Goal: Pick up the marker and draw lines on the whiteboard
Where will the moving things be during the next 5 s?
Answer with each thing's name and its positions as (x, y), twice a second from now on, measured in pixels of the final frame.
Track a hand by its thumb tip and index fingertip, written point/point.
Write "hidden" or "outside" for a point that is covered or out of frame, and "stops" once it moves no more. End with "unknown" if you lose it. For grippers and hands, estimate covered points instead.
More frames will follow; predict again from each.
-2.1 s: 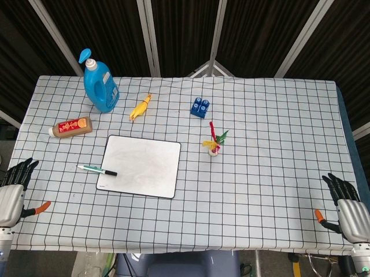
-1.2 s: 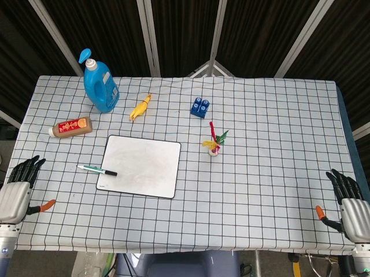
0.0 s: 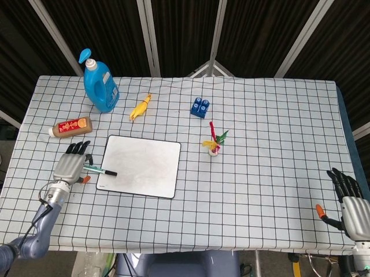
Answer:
green and white marker with black cap: (98, 170) (97, 170) (97, 170) (105, 160) (134, 153) (149, 156) (152, 157) (153, 156) (154, 156) (148, 153) (142, 149)
left robot hand: (90, 177)/(91, 164) (97, 175)/(98, 165) (101, 174)/(102, 167) (109, 164)/(109, 158) (135, 156)/(134, 150) (150, 159)/(149, 154) (154, 160)/(153, 154) (155, 159)/(154, 153) (155, 159)/(154, 153) (150, 156)/(148, 151) (144, 151)/(143, 146)

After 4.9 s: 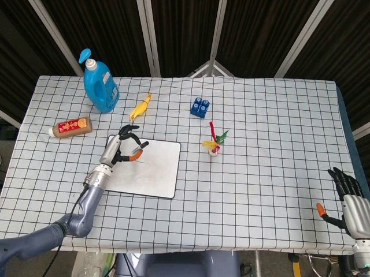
green and white marker with black cap: (140, 148) (152, 154) (154, 156) (155, 158) (152, 160) (144, 161) (133, 160) (124, 158) (101, 160) (104, 165) (105, 167)
left robot hand: (142, 150)/(140, 145) (154, 156)/(152, 151) (156, 159)/(154, 154) (157, 161)/(155, 155) (154, 163)/(152, 157) (146, 164)/(145, 158) (135, 163)/(133, 158) (126, 160)/(125, 155) (106, 163)/(106, 158) (105, 169)/(105, 161) (100, 171)/(100, 155)

